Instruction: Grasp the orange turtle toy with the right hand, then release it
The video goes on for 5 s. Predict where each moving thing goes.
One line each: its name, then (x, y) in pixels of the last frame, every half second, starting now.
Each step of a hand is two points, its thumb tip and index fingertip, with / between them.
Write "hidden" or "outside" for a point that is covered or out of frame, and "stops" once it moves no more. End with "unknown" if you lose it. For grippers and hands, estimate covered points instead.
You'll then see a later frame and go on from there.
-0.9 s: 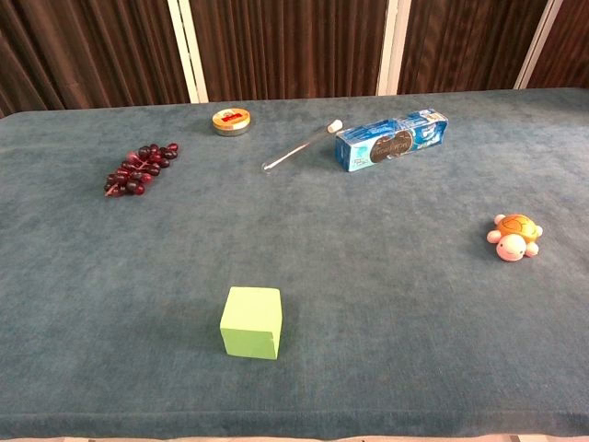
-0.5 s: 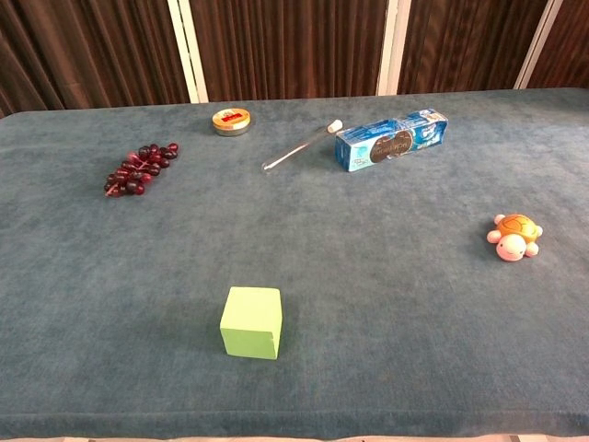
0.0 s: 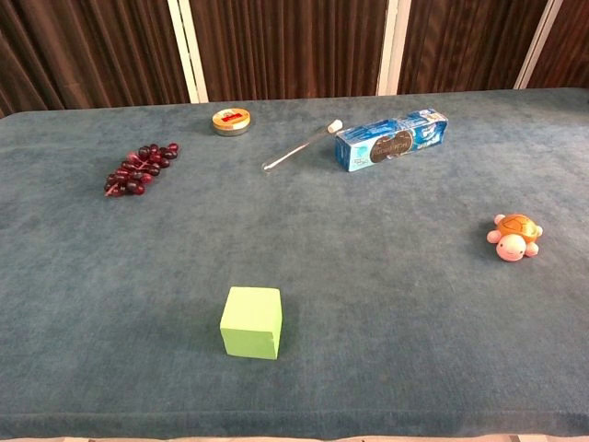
orange turtle toy: (514, 237) (514, 237) (513, 235) (514, 232) (521, 227) (515, 213) (510, 220) stops
right robot hand: outside (565, 229)/(524, 165) (540, 243)/(514, 195) (525, 245)/(512, 215) (526, 235)/(521, 213) (521, 221)/(518, 198) (536, 240)/(494, 149) (549, 207)/(518, 104) (551, 206)/(523, 101) (539, 216)/(512, 131) (516, 234)/(495, 188)

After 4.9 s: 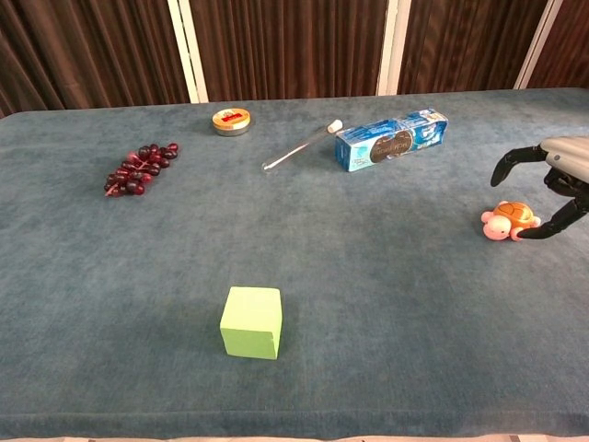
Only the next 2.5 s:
orange turtle toy: (510, 220) (508, 216) (519, 213) (510, 207) stops
right robot hand: (518, 235)/(493, 184) (508, 229)/(502, 202) (506, 220)/(531, 203) (521, 216)/(510, 145) outside outside

